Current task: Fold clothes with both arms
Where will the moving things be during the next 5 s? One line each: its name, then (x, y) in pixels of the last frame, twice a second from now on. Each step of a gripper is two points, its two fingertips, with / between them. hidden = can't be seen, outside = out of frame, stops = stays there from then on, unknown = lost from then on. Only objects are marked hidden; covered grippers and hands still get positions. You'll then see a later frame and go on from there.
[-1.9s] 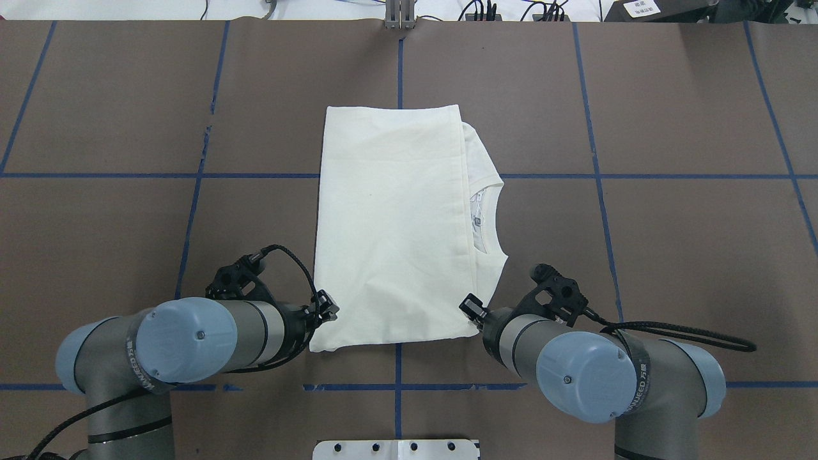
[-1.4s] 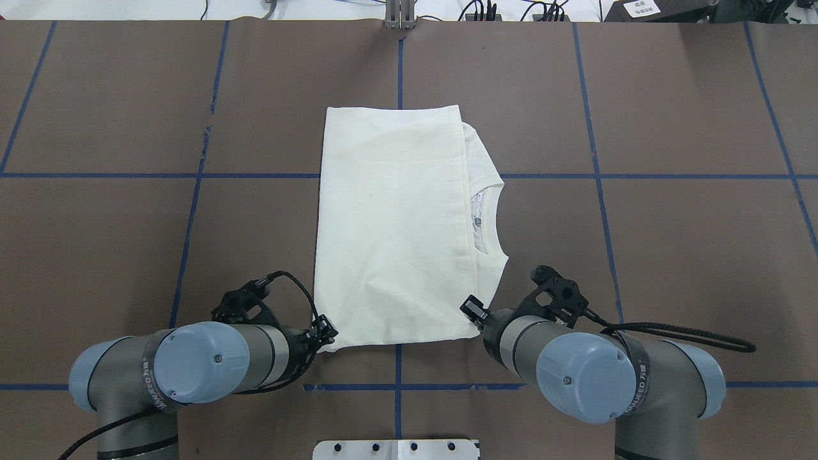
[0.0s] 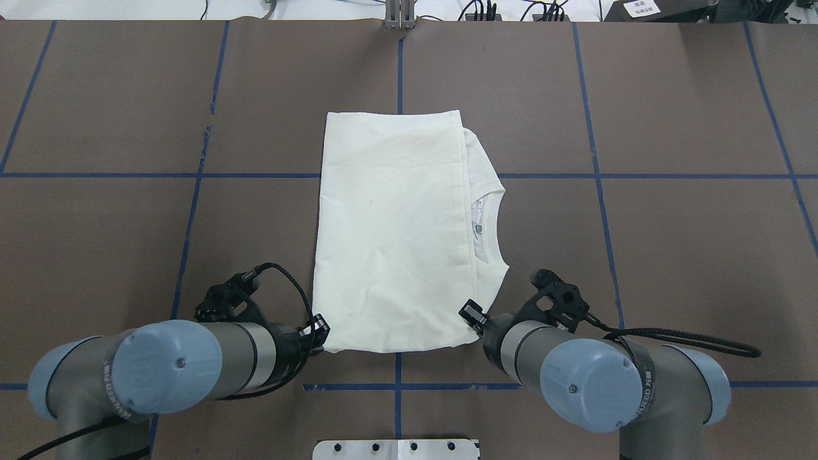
cream T-shirt: (404, 233) (398, 277) (398, 257) (403, 239) (404, 227) (402, 223) (401, 220) (400, 218) (400, 217) (400, 220) (401, 224)
robot's left gripper: (320, 346)/(321, 346) (319, 402)/(320, 400) (316, 310)/(317, 309) (309, 241)/(310, 241) (311, 215)/(311, 215) (310, 189)/(311, 188) (301, 186)/(313, 179) (299, 212)/(299, 212) (317, 226)/(317, 226) (350, 262)/(351, 262) (348, 297)/(348, 297)
robot's right gripper: (475, 323)/(476, 324) (492, 349)/(494, 351) (461, 259)/(462, 261) (454, 195)/(455, 197) (446, 188)/(448, 190) (450, 179)/(452, 181) (447, 175)/(449, 177) (449, 170)/(450, 171) stops

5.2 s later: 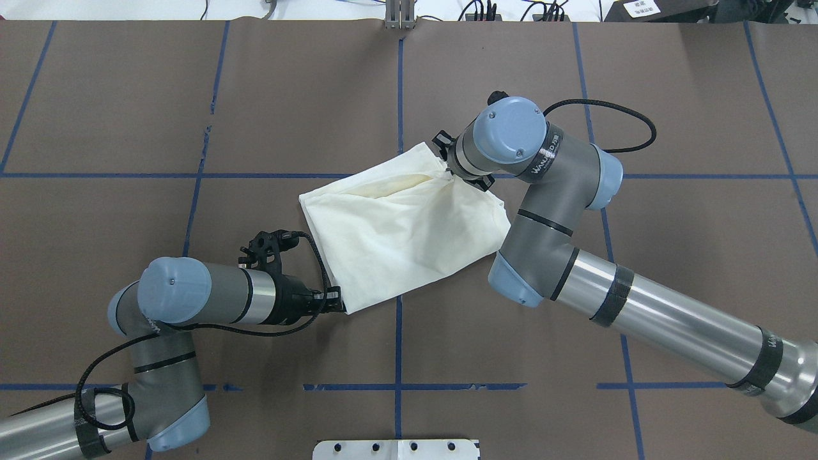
robot's left gripper: (349, 305)/(349, 305) (328, 320)/(328, 320) (361, 292)/(361, 292) (367, 284)/(367, 284) (357, 282)/(357, 282) (345, 280)/(345, 280) (281, 256)/(281, 256) (123, 206)/(124, 206) outside outside outside
robot's right gripper: (451, 168)/(452, 170) (453, 168)/(454, 169) (453, 167)/(454, 169) (453, 166)/(454, 167) (453, 166)/(454, 167) (452, 165)/(455, 168) (470, 138)/(500, 161) (607, 106)/(652, 126) (817, 91)/outside outside outside

